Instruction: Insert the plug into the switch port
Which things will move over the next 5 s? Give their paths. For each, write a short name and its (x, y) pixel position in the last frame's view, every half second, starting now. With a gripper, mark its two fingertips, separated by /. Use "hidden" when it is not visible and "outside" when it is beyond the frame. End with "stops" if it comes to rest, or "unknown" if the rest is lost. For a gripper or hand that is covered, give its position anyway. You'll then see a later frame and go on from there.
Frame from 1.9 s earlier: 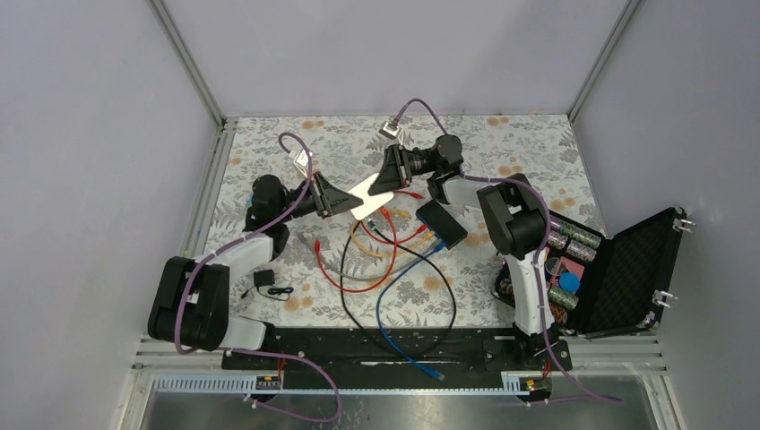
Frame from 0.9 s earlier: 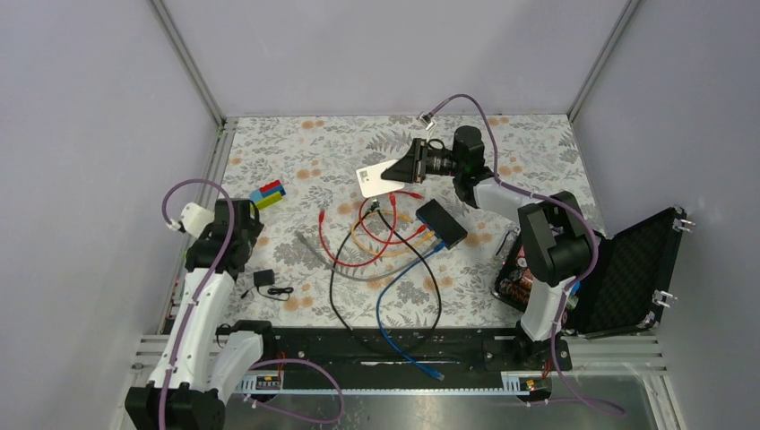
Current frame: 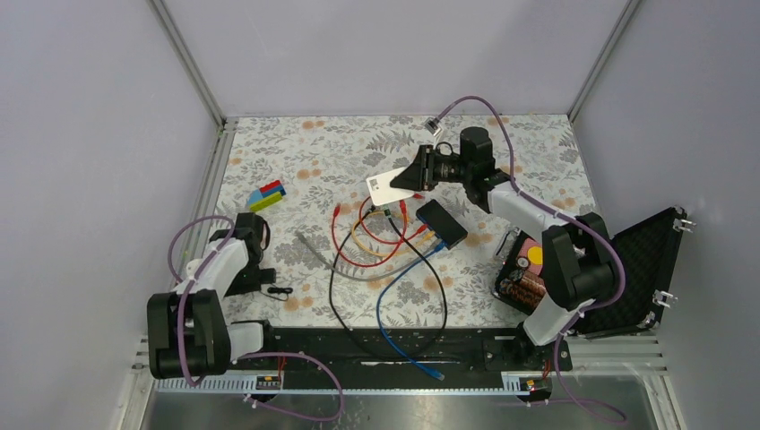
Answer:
white network switch: (389, 185) (397, 184) (402, 189) (402, 189) (401, 189) (401, 190) (399, 195) (391, 199) (388, 198) (381, 195) (379, 198)
black power adapter with cord and plug: (268, 283) (277, 264) (285, 251) (285, 251) (285, 251) (286, 249) (295, 243) (320, 253) (326, 255) stops
red ethernet cable: (369, 236) (376, 235) (381, 238) (384, 239) (384, 239) (385, 239) (385, 243) (383, 247) (380, 249) (375, 249) (374, 252)
robot's left gripper: (247, 290)/(243, 272) (273, 246)/(275, 234) (261, 215)/(280, 202) (281, 229)/(292, 230) (281, 239)/(291, 240) (286, 238)/(287, 238) (302, 214)/(303, 214) (340, 221)/(340, 221) (348, 218)/(349, 218) (354, 226)/(354, 226) (355, 223)/(355, 224)
robot's right gripper: (391, 183)/(394, 182) (397, 180)/(401, 178) (402, 187)/(406, 185) (403, 186)/(406, 184) (403, 186)/(406, 184) (403, 185)/(406, 183) (399, 193)/(402, 190) (391, 197)/(392, 196) (391, 194)/(391, 194) (382, 190)/(381, 192) (381, 196)/(379, 197)

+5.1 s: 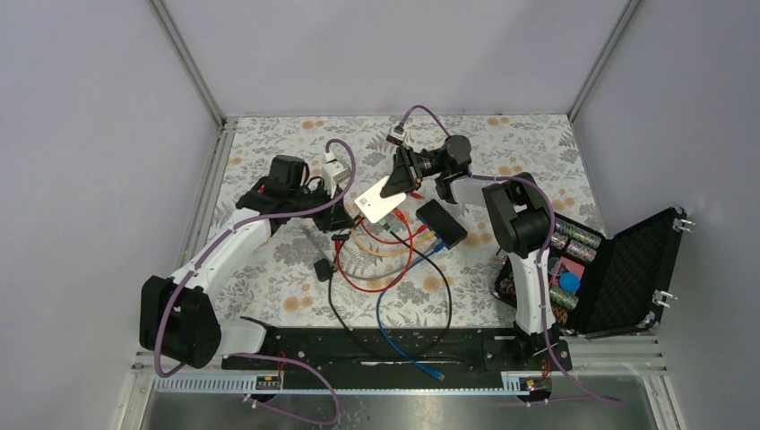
robot's left gripper: (355, 224)/(355, 224) (351, 227)/(352, 227) (352, 226)/(352, 227) (354, 225)/(355, 225) (356, 224)/(356, 225) (356, 226)/(357, 226) (357, 225)/(358, 226) (358, 225)/(358, 225) (356, 224)/(357, 224) (356, 225)/(357, 226) (343, 209)/(355, 218)
robot's right gripper: (381, 196)/(379, 197) (381, 196)/(379, 197) (381, 196)/(379, 197) (382, 198)/(380, 199) (382, 198)/(380, 199) (381, 198)/(380, 200) (381, 198)/(380, 200) (380, 199)/(379, 201) (377, 201)/(376, 203) (376, 202)/(375, 204) (365, 216)/(363, 217)

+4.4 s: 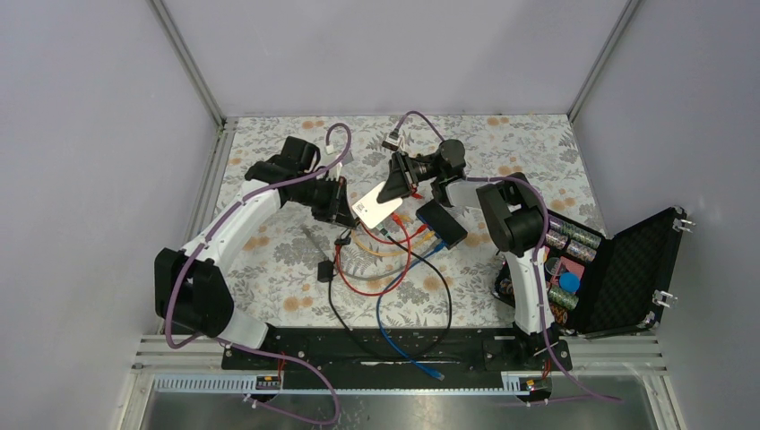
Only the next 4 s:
white network switch: (376, 205) (372, 209) (368, 212) (367, 216) (340, 204) (331, 180) (330, 187) stops
black power adapter with cord and plug: (331, 258) (330, 261) (329, 265) (328, 267) (318, 268) (310, 247) stops
red ethernet cable: (373, 258) (371, 259) (369, 260) (368, 260) (350, 252) (337, 230) stops
black ethernet cable: (389, 291) (389, 292) (389, 293) (389, 293) (385, 280) (382, 259) stops
robot's left gripper: (356, 225)/(357, 225) (343, 209)/(355, 218) (357, 217)/(359, 218) (357, 213)/(360, 214) (327, 206)/(331, 204) (321, 179)/(325, 177) (301, 178)/(327, 171) (296, 168)/(327, 179) (298, 195)/(328, 207)
robot's right gripper: (376, 202)/(375, 204) (365, 215)/(364, 217) (365, 214)/(364, 215) (363, 195)/(354, 195) (365, 141)/(366, 143) (418, 143)/(446, 142) (449, 178)/(481, 177) (477, 195)/(512, 198) (486, 206)/(521, 210)

